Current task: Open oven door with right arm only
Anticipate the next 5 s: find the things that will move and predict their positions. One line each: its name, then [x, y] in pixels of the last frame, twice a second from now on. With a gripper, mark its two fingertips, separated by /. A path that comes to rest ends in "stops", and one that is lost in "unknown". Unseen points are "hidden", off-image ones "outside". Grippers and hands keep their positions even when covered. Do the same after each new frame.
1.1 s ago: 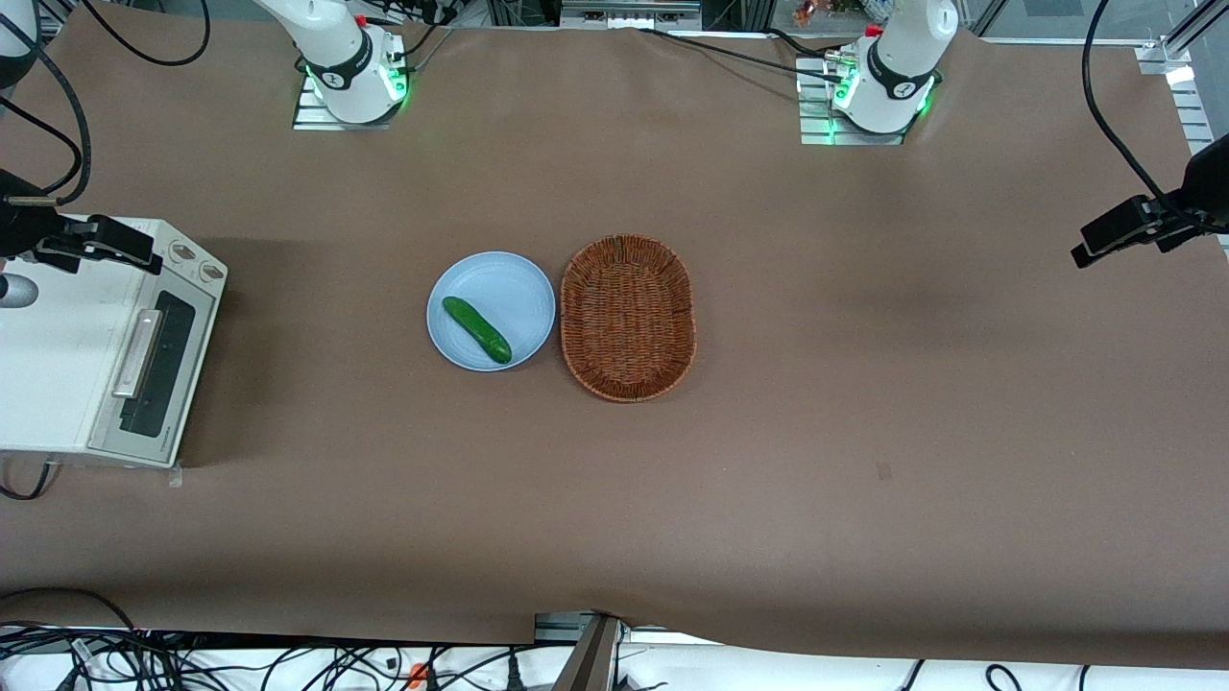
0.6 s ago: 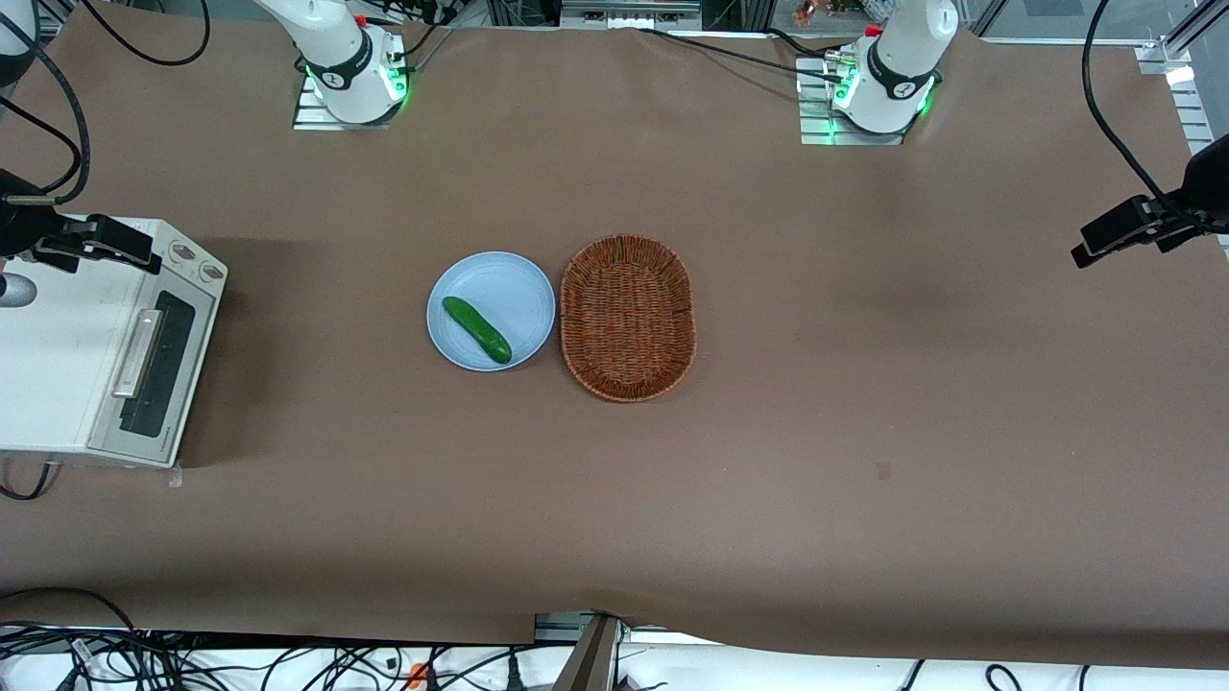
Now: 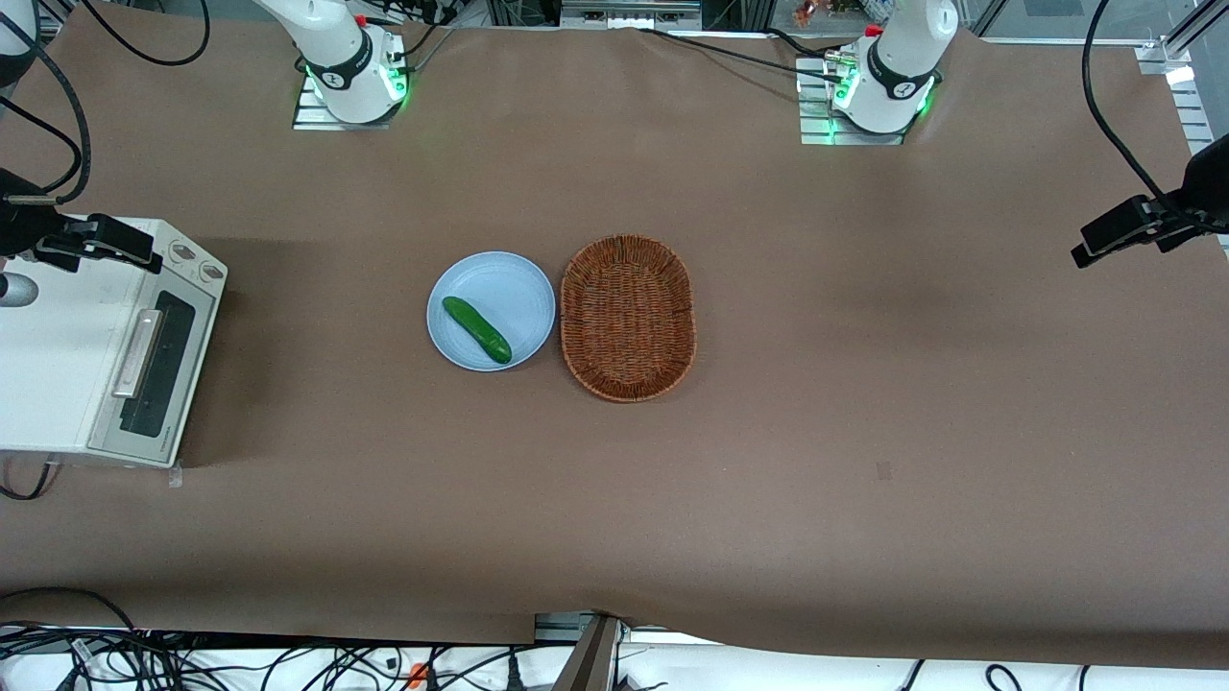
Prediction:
gripper: [80, 265]/[155, 266] [97, 261]/[171, 261] [104, 261]/[177, 260] [167, 267]/[202, 267] [214, 288]/[215, 288] [182, 309]/[182, 309] [131, 324]/[131, 324] [132, 337]/[132, 337] [131, 337]/[132, 337] [134, 337]/[135, 337] [156, 340]/[157, 340]

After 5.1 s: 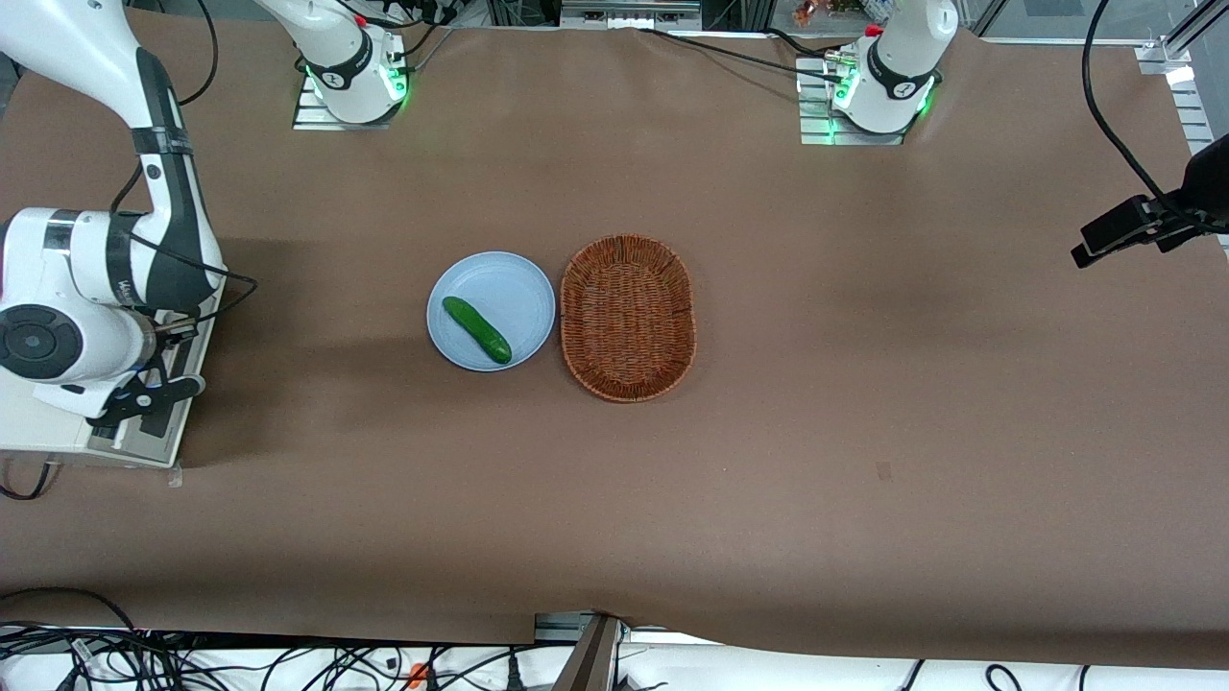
oven door with glass window: [167, 367] [188, 370] [209, 373] [226, 377] [236, 381] stops
gripper: [164, 342]/[164, 341] [205, 349]/[205, 349] [244, 360]/[244, 359] [277, 371]/[278, 371] [291, 375]/[292, 375] [310, 361]/[311, 361] [344, 364]/[345, 364] [287, 372]/[316, 370] [163, 331]/[224, 322] [88, 268]/[156, 260] [50, 221]/[124, 221]

